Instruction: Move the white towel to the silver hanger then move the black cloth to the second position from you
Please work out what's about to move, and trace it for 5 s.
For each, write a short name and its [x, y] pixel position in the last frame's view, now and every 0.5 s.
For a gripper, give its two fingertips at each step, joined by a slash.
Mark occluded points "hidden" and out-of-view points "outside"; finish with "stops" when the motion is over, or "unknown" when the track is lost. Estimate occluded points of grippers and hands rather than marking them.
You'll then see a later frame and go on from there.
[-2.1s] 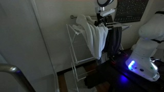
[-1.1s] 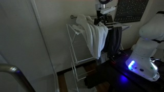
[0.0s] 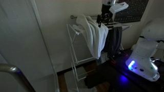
white towel: [94, 34] [94, 34] [94, 34] [93, 34] [94, 34] [94, 33] [97, 21] [101, 14] [105, 8] [106, 7] [106, 7]
gripper: [106, 23]/[99, 27] [102, 26]/[95, 30] [98, 30]/[91, 33] [97, 33]/[93, 35] [94, 34]/[94, 34] [94, 29]/[94, 29] [97, 11]/[97, 11] [100, 0]/[100, 0] outside outside outside

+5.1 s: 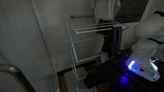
white towel: [106, 7] [100, 9] [96, 11] [90, 12] [89, 13] [89, 14] [89, 15] [88, 15] [88, 18] [88, 23] [88, 28]
gripper: outside outside [90, 3]/[90, 3] [83, 3]/[83, 3] [81, 6]/[81, 6] [83, 8]/[83, 8] [83, 9]/[83, 9] [84, 7]/[82, 9] [85, 4]/[80, 7] outside/[82, 1] outside

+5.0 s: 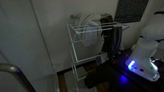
black cloth: [114, 41] [114, 41] [114, 41] [114, 41] [114, 41] [114, 41] [114, 41] [114, 41] [114, 41] [113, 40] [111, 38]
gripper: outside outside/[99, 4] [117, 12]/[111, 17] [127, 20]/[119, 24] [127, 22]/[119, 26] [126, 19]/[117, 22] [123, 21]/[115, 23] [121, 25]/[113, 26] [119, 27]/[114, 28] [118, 27]/[117, 27] [116, 26]/[115, 26]

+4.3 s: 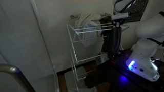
black cloth: [114, 41] [112, 39] [110, 37] [107, 29] [101, 20] [95, 13] [92, 14] [92, 18] [93, 24] [94, 28] [94, 31]
gripper: [119, 27]/[116, 28] [118, 27]/[116, 27] [113, 24]/[112, 24] [109, 12]/[108, 12] outside outside outside outside [94, 6]/[92, 7] [96, 15]/[95, 15] [98, 22]/[97, 22]

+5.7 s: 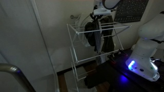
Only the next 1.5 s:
black cloth: [94, 35] [93, 46] [93, 57] [93, 66]
gripper: [95, 21]/[94, 21] [97, 24]/[92, 24] [98, 20]/[90, 20] [99, 13]/[90, 13]

